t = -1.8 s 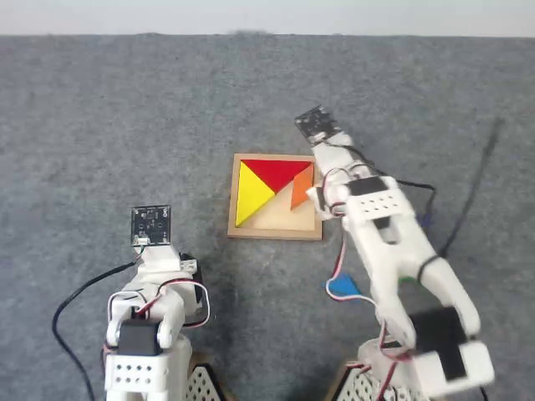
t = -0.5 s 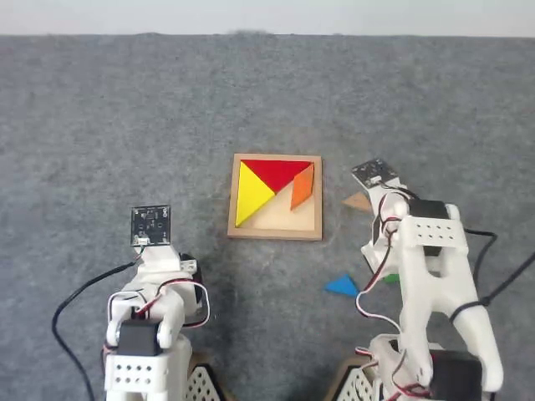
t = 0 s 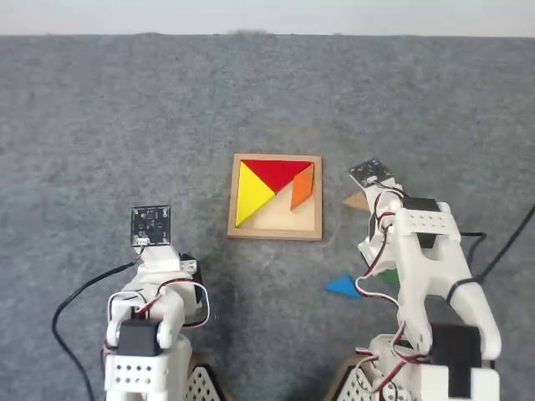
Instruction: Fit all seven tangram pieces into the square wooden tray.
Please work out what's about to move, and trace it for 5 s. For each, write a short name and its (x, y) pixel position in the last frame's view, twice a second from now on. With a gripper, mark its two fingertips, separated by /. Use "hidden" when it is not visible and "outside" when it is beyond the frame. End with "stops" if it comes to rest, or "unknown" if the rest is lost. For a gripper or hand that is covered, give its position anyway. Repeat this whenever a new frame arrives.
right gripper: (381, 238)/(394, 231) (380, 212)/(394, 206) (383, 231)/(397, 224) (379, 233)/(393, 225) (369, 217)/(385, 207) (359, 201)/(376, 190) (354, 203)/(371, 189) (353, 207)/(367, 194) (354, 208)/(366, 196) (328, 190)/(342, 183) (299, 178)/(315, 175)

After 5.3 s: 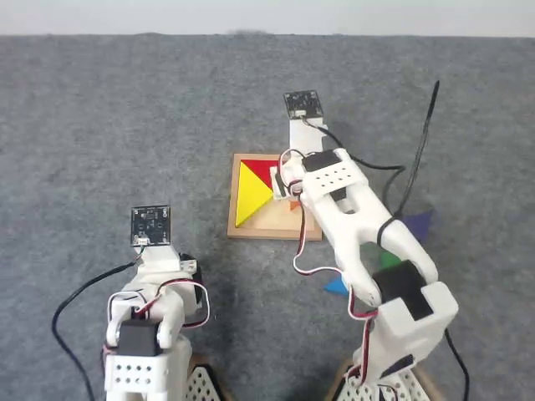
right gripper: (294, 185)/(310, 182) (278, 195)/(293, 190) (277, 197)/(293, 192) (273, 205)/(289, 196) (271, 209)/(286, 200) (274, 218)/(286, 209) (287, 206)/(299, 199) (300, 198)/(312, 192) (331, 192)/(343, 187) (372, 226)/(387, 220) (374, 259)/(403, 249)

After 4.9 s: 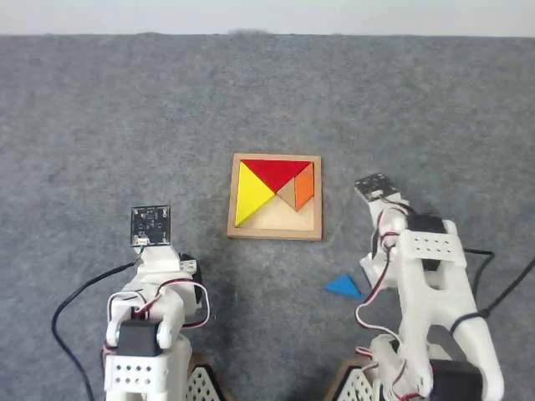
right gripper: (377, 262)/(405, 252) (364, 245)/(392, 235) (351, 228)/(379, 217) (338, 211)/(365, 200) (313, 214)/(338, 199) (288, 216)/(310, 199) (267, 219)/(287, 200) (266, 222)/(286, 203) (267, 221)/(288, 202) (269, 221)/(290, 201) (269, 218)/(291, 199)

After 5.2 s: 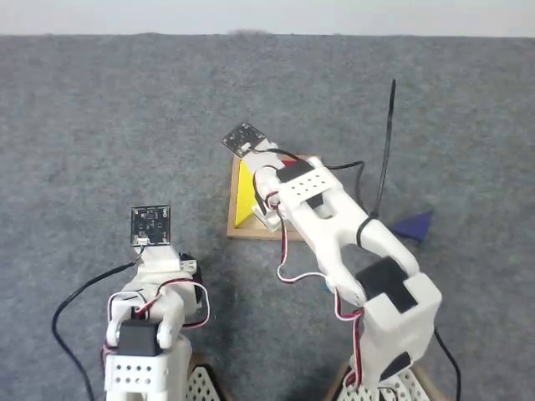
right gripper: (268, 216)/(291, 198) (277, 212)/(298, 197) (285, 213)/(304, 199) (320, 192)/(339, 182) (361, 205)/(381, 198) (325, 273)/(340, 257) (322, 286)/(334, 268) (341, 272)/(354, 256) (369, 240)/(385, 234) (393, 210)/(411, 218) (415, 207)/(430, 224)

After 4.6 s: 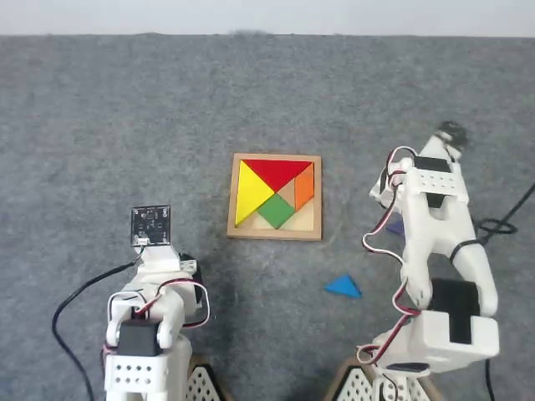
purple triangle: (415, 226) (413, 228) (402, 225) (390, 221) (381, 218) (379, 216) (378, 217) (379, 213) hidden hidden (377, 218)
right gripper: (400, 202)/(418, 214) (420, 209)/(434, 228) (409, 216)/(419, 217) (397, 223)/(403, 207) (388, 230)/(390, 199) (388, 234)/(385, 201) (394, 234)/(388, 203) (386, 229)/(386, 199) (370, 223)/(385, 203) (365, 214)/(384, 200) (363, 206)/(383, 195)

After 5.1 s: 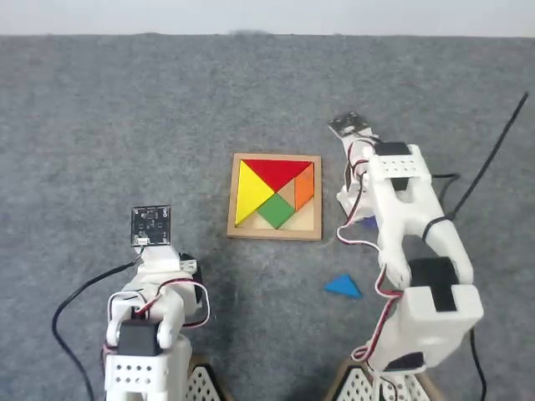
right gripper: (360, 211)/(380, 198) (357, 217)/(377, 205) (367, 203)/(388, 196) (369, 212)/(389, 204) (369, 210)/(388, 204) (368, 221)/(387, 216) (380, 229)/(399, 225) (385, 215)/(403, 211) (348, 231)/(364, 223) (401, 211)/(419, 210) (371, 179)/(389, 176)

